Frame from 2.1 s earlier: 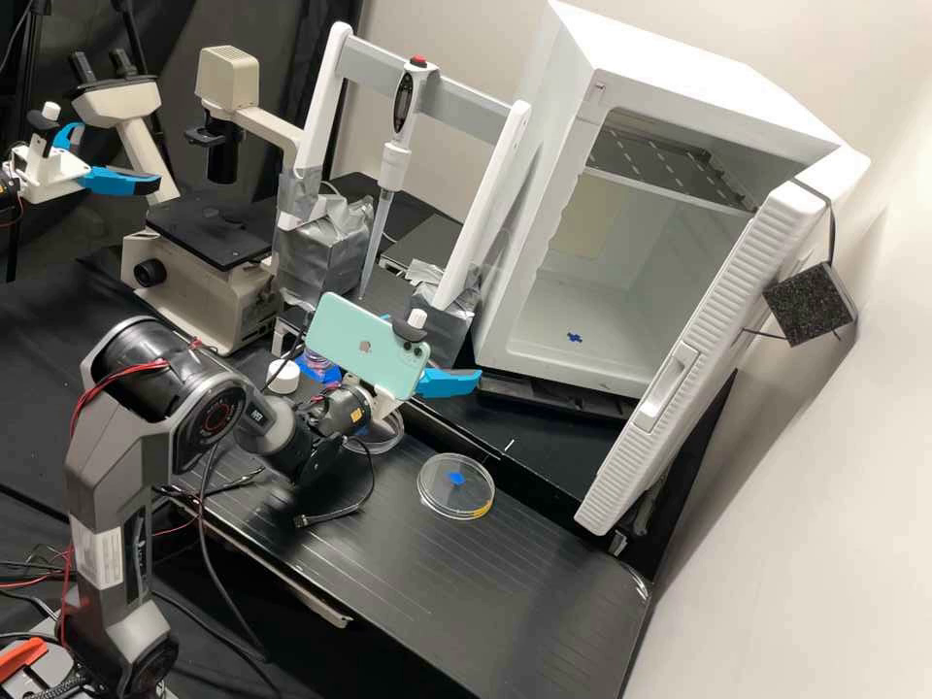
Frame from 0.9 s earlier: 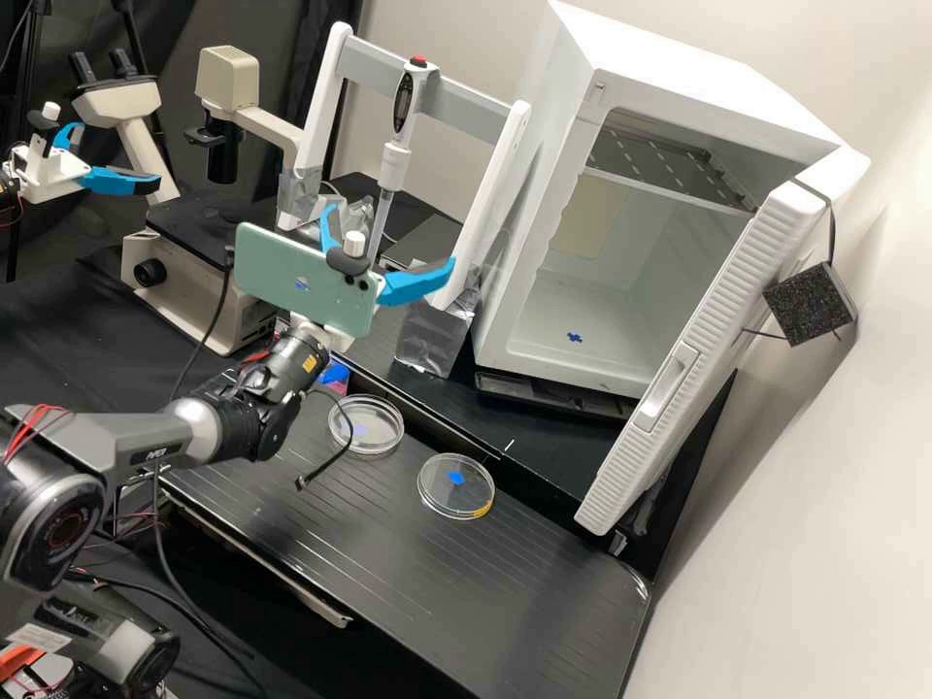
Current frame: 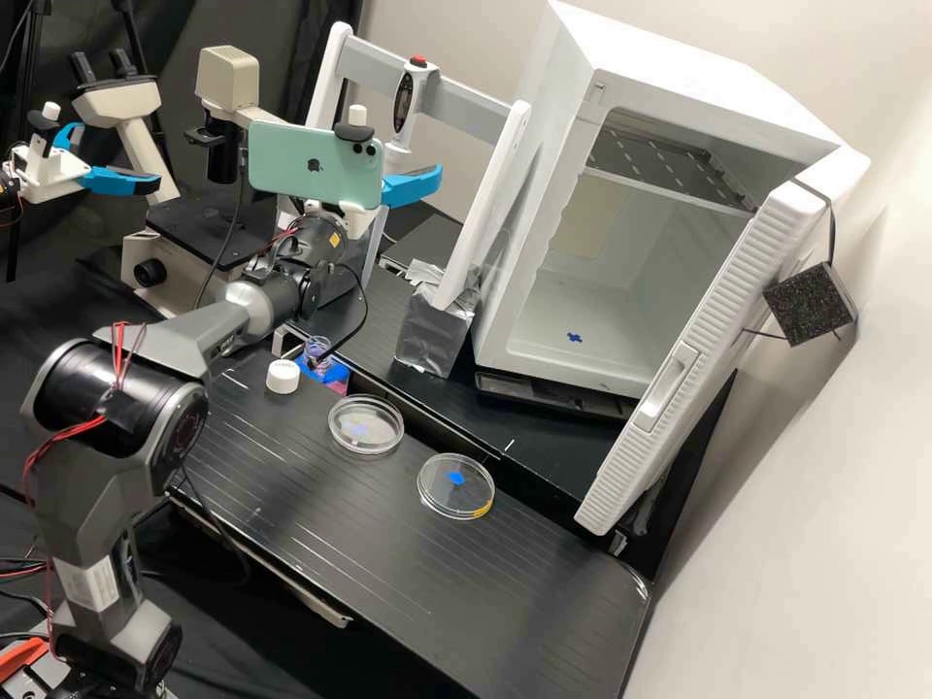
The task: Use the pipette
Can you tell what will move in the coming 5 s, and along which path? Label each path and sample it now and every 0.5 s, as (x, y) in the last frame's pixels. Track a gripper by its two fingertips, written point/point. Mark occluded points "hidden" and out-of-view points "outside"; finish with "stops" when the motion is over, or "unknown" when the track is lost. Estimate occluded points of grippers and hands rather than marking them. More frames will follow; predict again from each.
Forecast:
white pipette with red button: (393, 167) (393, 167) (393, 167) (393, 167) (393, 167) (393, 167) (396, 167) (403, 167) (414, 166) (430, 153) (415, 177)
robot's right gripper: (425, 171)/(341, 150) (412, 160)/(384, 154) (413, 162)/(386, 155) (418, 169)/(391, 162) (421, 171)/(394, 163) (419, 170)/(392, 163) (418, 170)/(391, 162) (426, 169)/(399, 160) (441, 167)/(414, 156) (463, 146)/(436, 132) (439, 175)/(411, 157)

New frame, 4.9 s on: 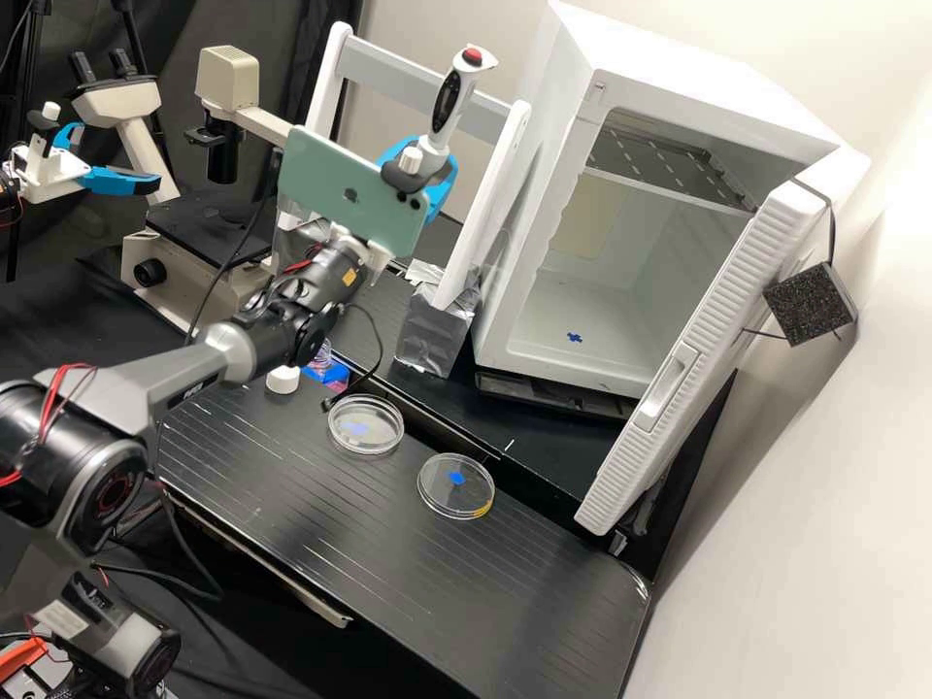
white pipette with red button: (424, 169) (379, 211) (362, 226) (353, 244) (339, 276) (333, 292) (337, 281) (353, 254) (380, 248) (396, 284) (411, 320)
robot's right gripper: (452, 166)/(423, 148) (406, 209)/(378, 192) (385, 223)/(357, 208) (380, 244)/(353, 229) (355, 277)/(329, 264) (353, 299)/(328, 287) (358, 287)/(333, 274) (375, 249)/(348, 234) (412, 237)/(383, 214) (426, 313)/(398, 290) (448, 344)/(422, 318)

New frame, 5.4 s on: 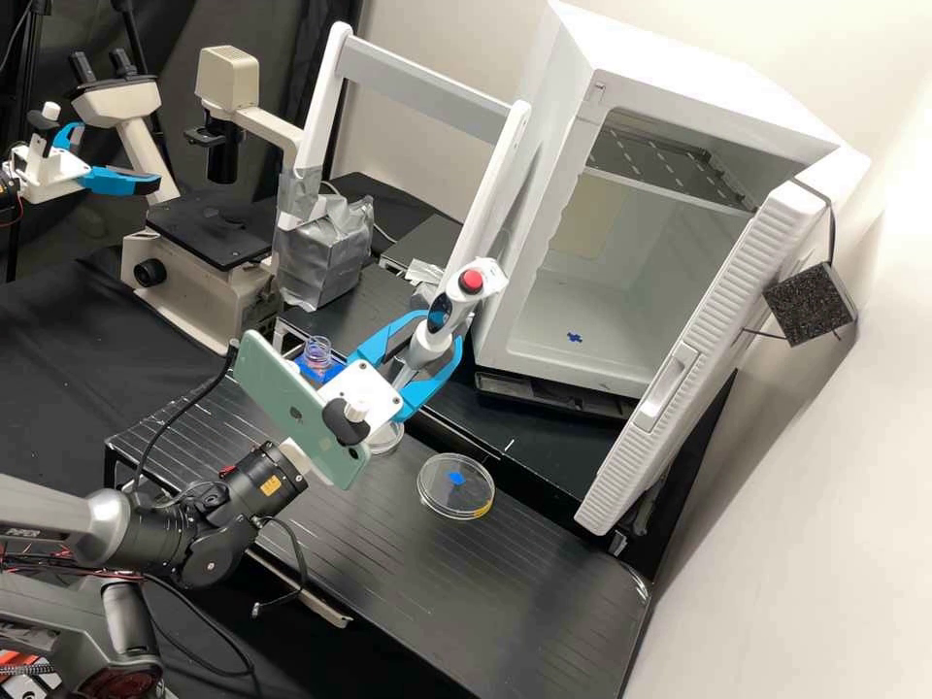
white pipette with red button: (424, 349) (406, 277) (388, 204) (370, 131) (400, 140) (395, 143) (393, 151) (393, 162) stops
robot's right gripper: (454, 354)/(428, 327) (454, 353)/(429, 325) (398, 196)/(364, 182) (398, 134)/(367, 126) (428, 136)/(400, 128) (425, 139)/(397, 130) (420, 145)/(392, 137) (420, 160)/(393, 152) stops

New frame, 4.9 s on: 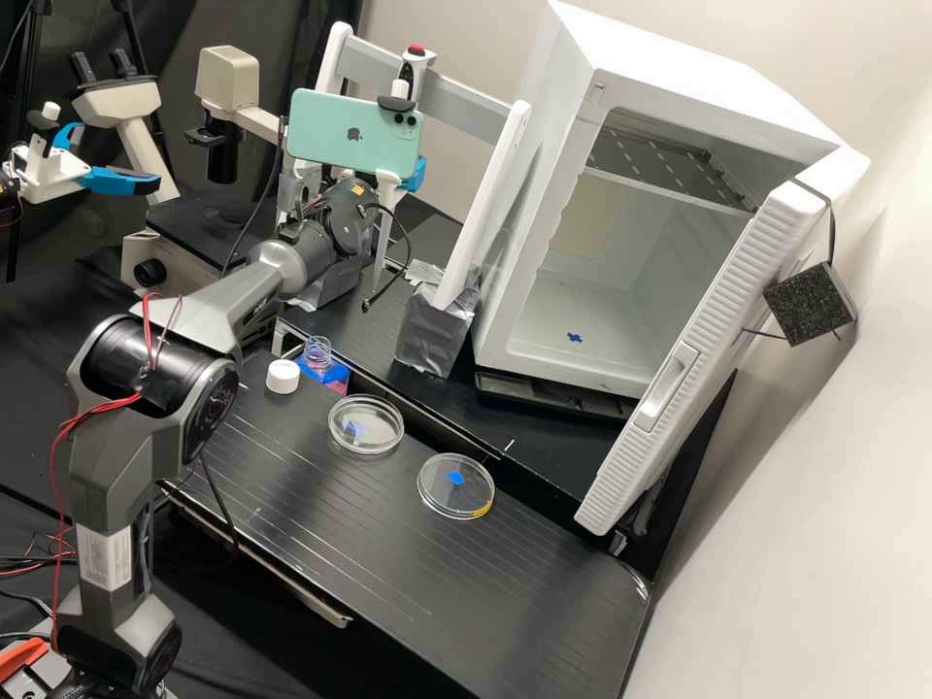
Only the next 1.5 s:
robot's right gripper: (423, 159)/(396, 151) (418, 165)/(391, 157) (454, 178)/(351, 149) (446, 188)/(342, 159)

